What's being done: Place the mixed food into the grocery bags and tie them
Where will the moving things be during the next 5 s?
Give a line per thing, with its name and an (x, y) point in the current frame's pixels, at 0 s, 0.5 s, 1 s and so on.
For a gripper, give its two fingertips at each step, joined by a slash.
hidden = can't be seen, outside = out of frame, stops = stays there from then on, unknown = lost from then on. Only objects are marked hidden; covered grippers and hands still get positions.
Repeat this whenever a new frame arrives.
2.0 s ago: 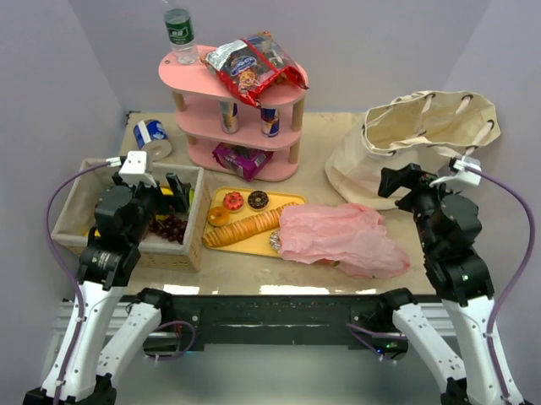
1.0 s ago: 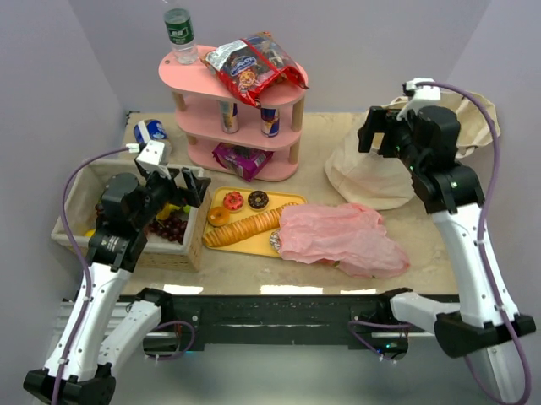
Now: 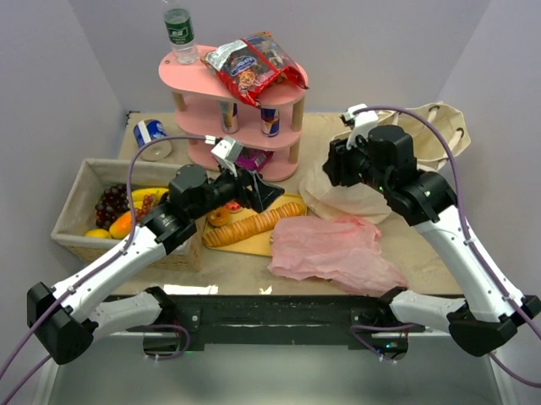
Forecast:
red snack bag: (254, 68) (254, 68) (254, 68) (254, 68) (252, 68) (253, 69) (288, 57) (329, 85) (365, 122) (377, 137) (362, 140)
robot's left gripper: (262, 176)/(283, 189) (225, 122)/(255, 132) (204, 115)/(237, 120) (205, 138)/(235, 141) (201, 141)/(233, 143) (199, 139)/(230, 141) (201, 137)/(233, 140) (215, 139)/(245, 144) (222, 138)/(250, 144) (218, 135)/(248, 142) (216, 134)/(246, 142)
robot's right gripper: (323, 166)/(337, 161) (317, 137)/(351, 128) (268, 68)/(301, 60) (252, 65)/(283, 60) (255, 68)/(279, 63) (272, 60)/(272, 60) (303, 36)/(303, 36) (444, 36)/(444, 36) (430, 109)/(430, 109) (395, 108)/(396, 108) (373, 115)/(373, 115)

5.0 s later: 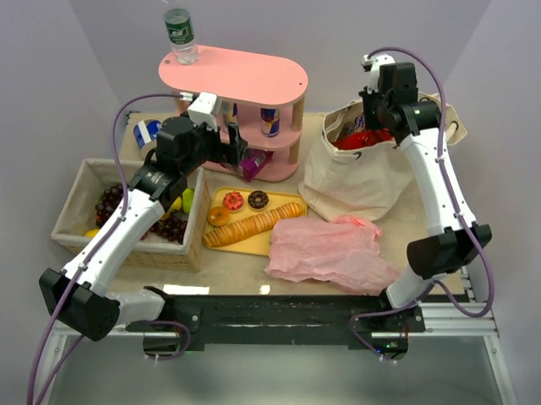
silver and blue drink can: (229, 115) (229, 115) (229, 115) (229, 115) (229, 115) (229, 115) (230, 115) (229, 119) (233, 135) (253, 159) (269, 168)
robot's left gripper: (216, 134)/(246, 142) (213, 131)/(243, 138) (193, 128)/(223, 131) (206, 119)/(234, 126) (211, 114)/(238, 122) (213, 105)/(240, 113) (219, 104)/(236, 109) (222, 110)/(239, 116) (223, 134)/(240, 141) (248, 154)/(263, 166) (263, 161)/(276, 175)
robot's right gripper: (371, 118)/(371, 118) (362, 111)/(398, 105) (345, 78)/(381, 75) (317, 73)/(350, 69) (317, 64)/(350, 60) (309, 63)/(341, 58) (308, 60)/(340, 55) (306, 61)/(338, 55) (294, 66)/(325, 58) (265, 100)/(295, 90) (262, 143)/(290, 137)

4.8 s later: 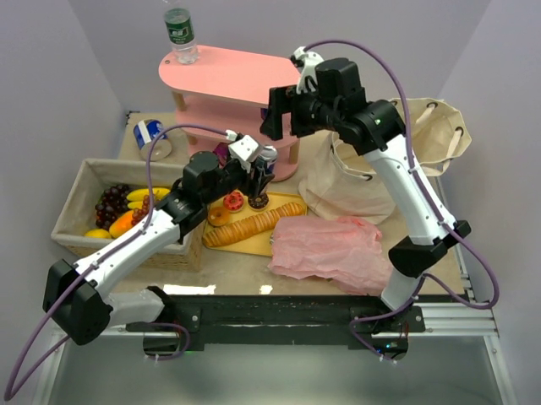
silver and blue drink can: (266, 166) (274, 170) (273, 172) (274, 173) (277, 176) (280, 177) (278, 174) (277, 171) (276, 166) (289, 154) (326, 123)
robot's left gripper: (260, 161)/(274, 174) (265, 164)/(278, 179) (262, 166)/(275, 180) (267, 169)/(281, 181) (273, 171)/(287, 182) (276, 169)/(289, 176) (276, 164)/(288, 171) (273, 160)/(285, 167) (275, 153)/(286, 161) (275, 142)/(289, 154) (271, 135)/(286, 147)
robot's right gripper: (262, 128)/(291, 121) (265, 153)/(292, 148) (267, 160)/(294, 155) (259, 157)/(284, 155) (258, 161)/(283, 159) (262, 158)/(286, 157) (262, 156)/(283, 155) (263, 151)/(281, 149) (265, 142)/(284, 140) (282, 135)/(301, 134) (307, 100)/(329, 100)

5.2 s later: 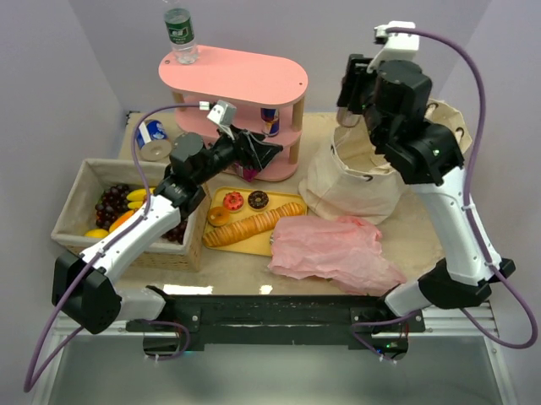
silver and blue drink can: (351, 102) (382, 133) (366, 168) hidden (344, 165) (344, 165) (344, 165) (344, 165) (344, 165) (344, 165) hidden
blue Red Bull can: (270, 119) (270, 119) (270, 119) (270, 119) (270, 119) (270, 119) (268, 121) (264, 127) (259, 133) (256, 134) (319, 86)
robot's left gripper: (264, 135)/(281, 146) (251, 130)/(275, 136) (243, 122)/(268, 127) (207, 122)/(233, 124) (203, 138)/(229, 141) (198, 141)/(226, 144) (196, 145)/(224, 147) (195, 147)/(223, 149) (192, 147)/(220, 148) (192, 148)/(220, 149) (198, 144)/(225, 145)
robot's right gripper: (348, 78)/(373, 79) (381, 96)/(406, 98) (353, 99)/(391, 101) (260, 150)/(286, 145) (258, 144)/(282, 142) (257, 139)/(283, 137) (258, 130)/(285, 127) (260, 123)/(277, 120) (257, 142)/(273, 137) (228, 164)/(243, 153) (329, 95)/(350, 94)

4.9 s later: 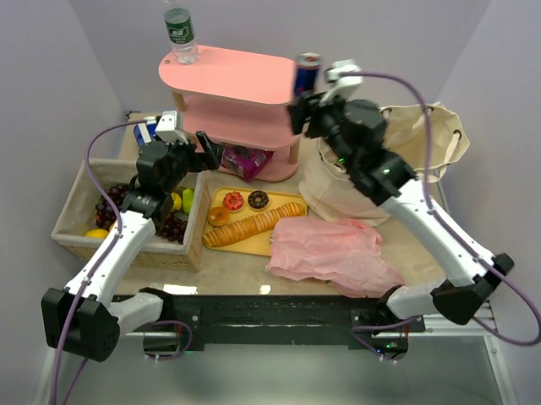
blue Red Bull can: (305, 79) (382, 114) hidden (352, 171) stops
water bottle with green label: (179, 27) (179, 27) (179, 27) (179, 27) (179, 27) (179, 27) (183, 25) (206, 27) (247, 63) (271, 86) (290, 98)
robot's left gripper: (196, 145)/(223, 145) (201, 142)/(228, 143) (197, 148)/(224, 147) (186, 120)/(216, 119) (157, 41)/(191, 42) (166, 39)/(197, 42) (182, 35)/(196, 37) (197, 36)/(212, 40) (258, 85)/(269, 95) (277, 110)/(286, 119) (283, 122)/(296, 136)
robot's right gripper: (287, 106)/(307, 102) (367, 135)/(385, 140) (349, 171)/(366, 177) (366, 143)/(396, 153) (353, 124)/(381, 131) (352, 117)/(379, 124) (351, 112)/(378, 118) (334, 68)/(364, 65) (264, 64)/(288, 50) (260, 76)/(282, 62) (273, 88)/(286, 83)

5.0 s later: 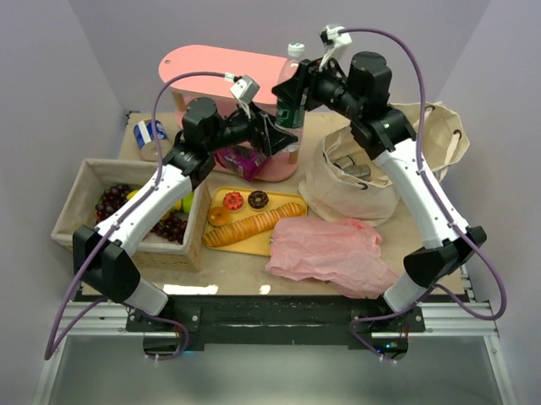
water bottle with green label: (292, 99) (369, 107) (377, 153) (372, 165) (371, 160) (369, 162) (383, 152) (401, 143) (408, 142) stops
cream canvas tote bag: (379, 162) (379, 162) (378, 163) (379, 163) (380, 160) (379, 154) (386, 147) (409, 137) (412, 137) (415, 137) (416, 136)
pink plastic bag: (332, 256) (332, 256) (331, 257) (329, 259) (328, 260) (330, 258) (341, 248) (360, 236) stops
yellow tray: (254, 223) (254, 223) (254, 223) (254, 223) (254, 223) (259, 221) (280, 212) (305, 206) stops
baguette: (254, 224) (254, 224) (254, 224) (254, 224) (254, 224) (258, 223) (279, 214) (305, 208) stops
red donut: (233, 201) (233, 201) (233, 201) (233, 201) (233, 201) (237, 199) (254, 195) (275, 193) stops
chocolate donut: (258, 200) (258, 200) (258, 200) (258, 200) (258, 200) (261, 198) (278, 190) (298, 185) stops
orange glazed donut: (218, 216) (218, 216) (218, 216) (218, 216) (218, 216) (222, 215) (244, 211) (272, 211) stops
pink three-tier shelf: (237, 112) (237, 112) (237, 112) (237, 112) (237, 112) (237, 112) (237, 112) (238, 110) (243, 100) (247, 89) (248, 88)
purple snack bag: (243, 160) (243, 160) (243, 160) (243, 160) (243, 160) (243, 160) (243, 160) (244, 158) (250, 147) (256, 136) (256, 134)
robot's left gripper: (283, 121)/(297, 136) (269, 122)/(288, 137) (266, 124)/(286, 138) (228, 121)/(253, 123) (208, 124)/(235, 122) (210, 132)/(236, 131) (233, 151)/(255, 155) (250, 153)/(270, 157) (257, 140)/(277, 145) (265, 125)/(285, 129) (257, 120)/(278, 126)
robot's right gripper: (276, 87)/(291, 81) (380, 81)/(404, 82) (365, 128)/(401, 131) (269, 137)/(297, 120) (282, 207)/(306, 195) (304, 201)/(330, 194) (328, 184)/(353, 181) (339, 174)/(364, 170) (341, 170)/(367, 167) (347, 163)/(373, 162) (348, 137)/(374, 136)

